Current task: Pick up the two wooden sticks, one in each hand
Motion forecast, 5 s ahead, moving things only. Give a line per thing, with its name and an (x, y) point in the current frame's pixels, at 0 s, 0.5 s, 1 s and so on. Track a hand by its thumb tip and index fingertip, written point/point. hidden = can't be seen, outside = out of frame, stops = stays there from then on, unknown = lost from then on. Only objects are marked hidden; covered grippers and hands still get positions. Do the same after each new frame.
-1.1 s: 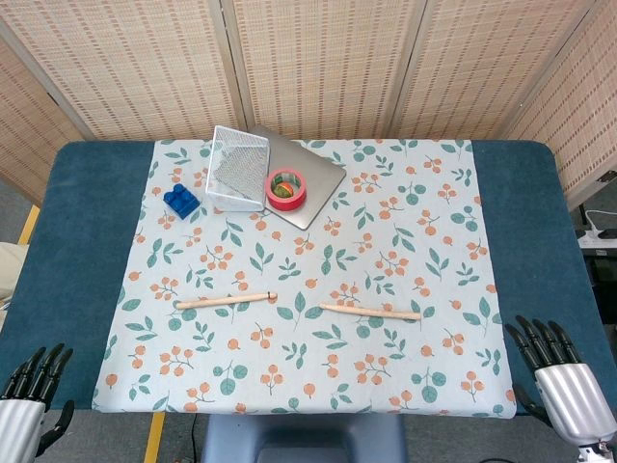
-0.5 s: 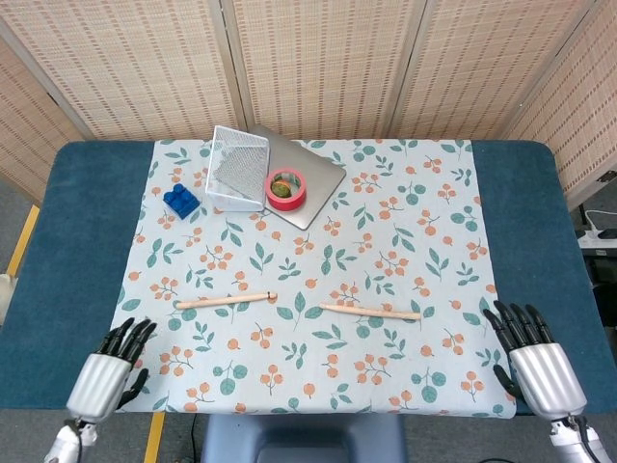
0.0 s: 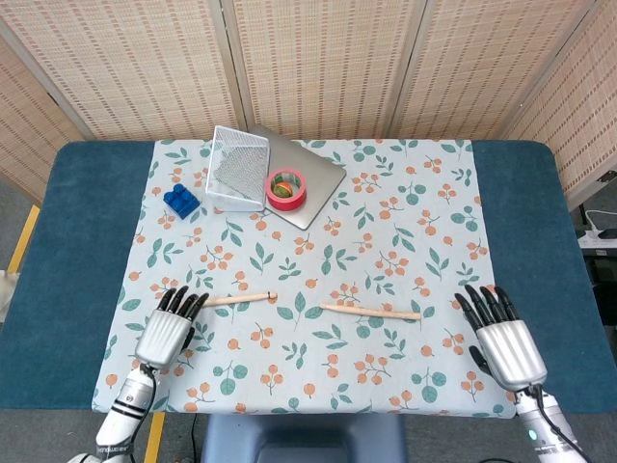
wooden stick with black mark: (227, 301) (227, 301) (226, 300) (226, 298) (220, 300) (207, 307) (202, 305) (202, 305) (200, 304) (193, 292) (196, 284)
plain wooden stick: (370, 312) (370, 312) (370, 312) (370, 312) (370, 312) (370, 312) (370, 312) (370, 316) (370, 318) (368, 319) (340, 320)
left robot hand: (192, 330)/(207, 294) (196, 316)/(204, 294) (199, 312)/(207, 292) (196, 311)/(203, 291) (187, 313)/(193, 294) (173, 318)/(178, 300) (170, 316)/(174, 299) (169, 316)/(174, 299) (167, 314)/(172, 298) (161, 306)/(166, 289) (167, 299)/(171, 283)
right robot hand: (471, 347)/(456, 294) (468, 342)/(451, 290) (470, 341)/(454, 290) (464, 340)/(447, 288) (436, 332)/(422, 291) (405, 321)/(397, 300) (395, 316)/(389, 296) (393, 319)/(388, 300) (393, 321)/(388, 303) (393, 326)/(386, 305) (367, 329)/(362, 309)

